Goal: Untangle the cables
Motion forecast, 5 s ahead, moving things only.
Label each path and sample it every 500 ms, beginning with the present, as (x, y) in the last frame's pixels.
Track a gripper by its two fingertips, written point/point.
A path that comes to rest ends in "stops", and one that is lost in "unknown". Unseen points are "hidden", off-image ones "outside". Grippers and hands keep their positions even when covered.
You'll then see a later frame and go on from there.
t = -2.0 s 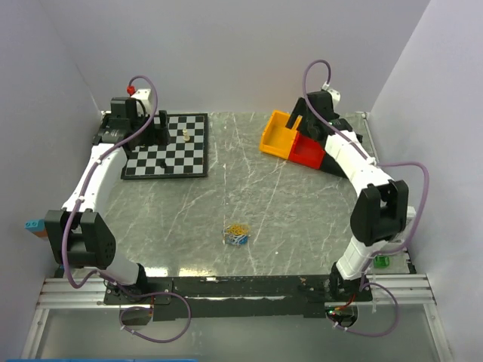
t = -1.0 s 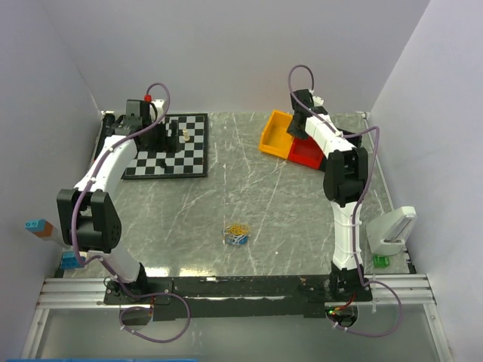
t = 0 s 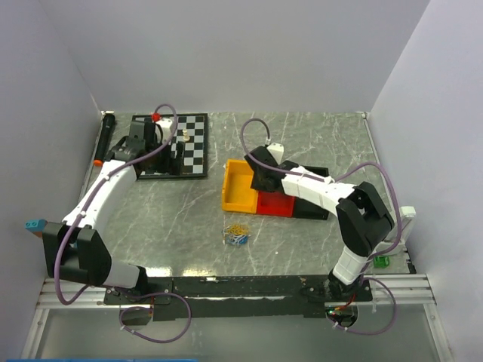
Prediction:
blue cable: (240, 240) (240, 240) (240, 240) (240, 240) (239, 239) (237, 237) (236, 236) (248, 230) (273, 217) (308, 208) (337, 207)
blue cable: (238, 238) (238, 238) (238, 238) (238, 238) (237, 238) (234, 235) (232, 235) (224, 231) (204, 225) (185, 221) (184, 221)
yellow cable: (237, 230) (237, 230) (237, 230) (237, 230) (236, 229) (234, 226) (233, 225) (222, 222) (200, 218) (182, 218) (182, 220)
white cable: (235, 238) (235, 238) (235, 238) (235, 238) (234, 237) (231, 235) (230, 234) (222, 231) (203, 225) (185, 221) (182, 222)
robot's left gripper: (160, 165)/(184, 170) (184, 177)/(204, 190) (221, 214)/(231, 232) (227, 220)/(231, 227) (233, 229)/(233, 229) (225, 224)/(225, 225) (225, 225)/(225, 225) (216, 214)/(216, 214) (206, 216)/(206, 217) (171, 217)/(171, 217) (166, 220)/(166, 220)
robot's right gripper: (256, 186)/(262, 187) (252, 193)/(269, 196) (260, 232)/(269, 231) (253, 234)/(261, 232) (246, 239)/(254, 235) (238, 236)/(244, 233) (238, 233)/(238, 233) (255, 235)/(255, 235) (277, 232)/(277, 232) (325, 217)/(325, 217) (348, 208)/(348, 208)

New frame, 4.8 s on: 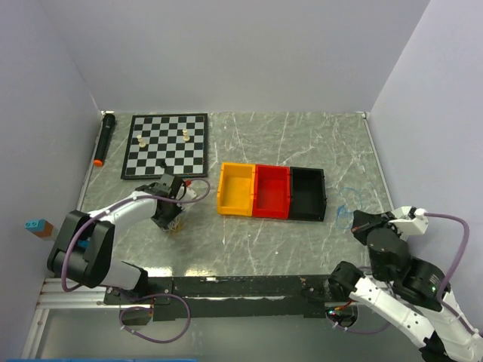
blue cable: (347, 209) (314, 201) (303, 188) (305, 184) (307, 191) (305, 199) stops
blue cable: (174, 223) (205, 217) (228, 242) (229, 244) (229, 244) (229, 244) (224, 238) (221, 236) (218, 235) stops
yellow cable: (174, 224) (201, 211) (216, 227) (219, 232) (219, 232) (218, 231) (213, 226) (210, 224) (209, 224) (210, 224) (206, 222)
white cable: (174, 224) (202, 216) (218, 236) (219, 240) (219, 240) (219, 240) (214, 234) (212, 232) (210, 231) stops
robot's left gripper: (161, 223)/(161, 223) (196, 208)/(196, 208) (209, 222)/(210, 223) (212, 227)/(212, 228) (212, 227)/(212, 228) (212, 227)/(212, 227) (207, 224)/(207, 224) (202, 219)/(202, 219) (202, 220)/(203, 220) (202, 220)/(202, 221) (198, 216)/(198, 217)
robot's right gripper: (355, 211)/(355, 211) (326, 198)/(326, 198) (313, 183)/(313, 183) (312, 172)/(312, 172) (317, 174)/(317, 174) (296, 186)/(310, 189) (254, 230)/(264, 223) (229, 241)/(237, 232) (221, 249)/(227, 237) (220, 240)/(222, 237) (231, 242)/(231, 242)

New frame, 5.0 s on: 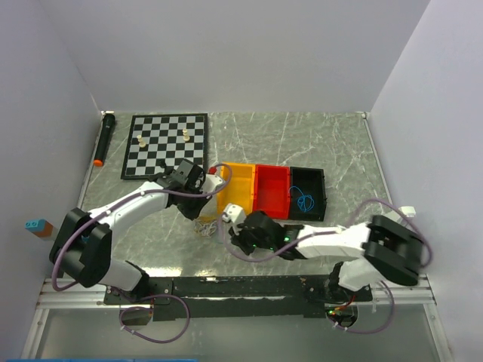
blue cable: (217, 233) (214, 223) (216, 208) (218, 217) (220, 221) (221, 216) (220, 213) (219, 212) (216, 209) (217, 209) (244, 202)
yellow cable: (205, 222) (203, 214) (212, 200) (213, 204) (212, 207) (214, 203) (215, 200) (215, 200) (216, 198) (215, 198) (206, 200)
white cable: (208, 228) (204, 219) (211, 205) (210, 210) (209, 213) (210, 210) (211, 207) (211, 207) (211, 205) (211, 205) (204, 205)
robot's left gripper: (197, 216)/(198, 216) (194, 212)/(194, 213) (199, 206)/(199, 206) (203, 203)/(203, 203) (203, 203)/(203, 203) (205, 196)/(205, 196) (205, 195)/(205, 195) (205, 195)/(205, 195) (206, 194)/(206, 195) (204, 191)/(204, 191) (195, 195)/(195, 195)
robot's right gripper: (232, 242)/(232, 242) (247, 240)/(252, 235) (229, 237)/(237, 229) (228, 230)/(236, 220) (227, 237)/(231, 227) (226, 236)/(230, 226) (222, 218)/(224, 212) (221, 219)/(223, 213) (213, 217)/(214, 214) (220, 221)/(220, 221) (269, 207)/(269, 207)

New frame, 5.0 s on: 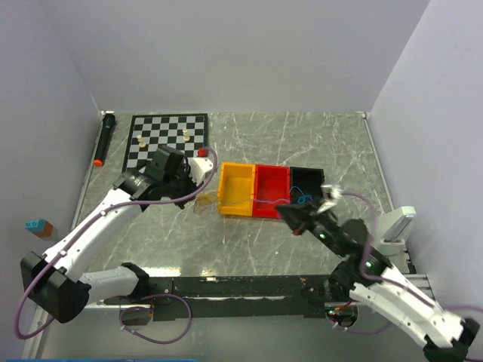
blue cable: (245, 201) (277, 206) (361, 195) (315, 177) (305, 167) (303, 160) (305, 153) (321, 156) (315, 149) (327, 156) (321, 170)
yellow cable: (205, 200) (191, 233) (181, 237) (193, 222) (198, 222) (198, 224) (198, 224) (198, 224) (198, 226) stops
white cable: (204, 205) (196, 234) (181, 238) (194, 228) (203, 231) (205, 235) (205, 235) (205, 235) (205, 236) stops
robot's left gripper: (194, 197)/(194, 197) (178, 225)/(178, 225) (169, 229)/(169, 229) (186, 212)/(186, 212) (191, 217)/(191, 217) (191, 218)/(191, 218) (191, 219)/(191, 219) (191, 219)/(191, 219) (192, 220)/(192, 220) stops
robot's right gripper: (275, 206)/(275, 206) (338, 181)/(338, 181) (379, 164)/(379, 164) (351, 153)/(351, 153) (323, 136)/(323, 136) (329, 131)/(329, 131) (340, 124)/(340, 124) (353, 112)/(353, 112) (347, 124)/(347, 124) (362, 130)/(362, 130) (351, 142)/(351, 142)

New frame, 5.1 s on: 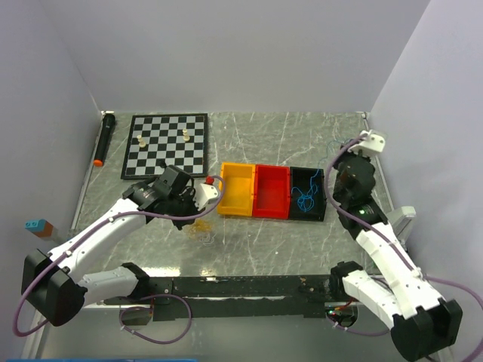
blue cable: (320, 171) (313, 183) (308, 186) (303, 189) (304, 189) (304, 189) (304, 190) (305, 191) (305, 189) (306, 186) (306, 184)
robot's right gripper: (349, 144)/(349, 144) (325, 167)/(325, 167) (308, 190)/(308, 190) (298, 187)/(310, 192) (303, 174)/(311, 177) (306, 182)/(306, 182) (304, 191)/(304, 191) (297, 191)/(303, 193) (306, 162)/(314, 166) (313, 166)/(323, 169) (317, 168)/(323, 171)

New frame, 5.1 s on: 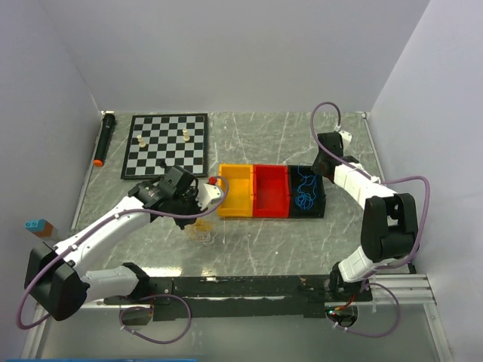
blue cable: (306, 183) (305, 183) (304, 184) (303, 186) (303, 189) (303, 196) (303, 196) (303, 195) hidden (304, 186) (304, 186)
yellow cable: (200, 228) (200, 228) (200, 228) (200, 228) (200, 228) (200, 228) (204, 221) (208, 213) (215, 215) stops
white cable: (208, 238) (208, 238) (208, 238) (208, 238) (208, 238) (208, 238) (210, 230) (213, 219) (224, 220) stops
robot's left gripper: (195, 222)/(195, 222) (196, 221)/(196, 221) (196, 222)/(196, 222) (196, 222)/(196, 222) (196, 222)/(196, 222) (196, 222)/(196, 222) (197, 220)/(197, 220) (204, 208)/(204, 208) (207, 211)/(207, 211) stops
robot's right gripper: (318, 168)/(322, 170) (321, 168)/(321, 168) (305, 171)/(311, 173) (302, 171)/(308, 174) (301, 177)/(306, 179) (298, 187)/(303, 189) (300, 169)/(307, 172) (275, 178)/(281, 179) (238, 219)/(241, 216) (225, 227)/(228, 224) (229, 223)/(232, 220)

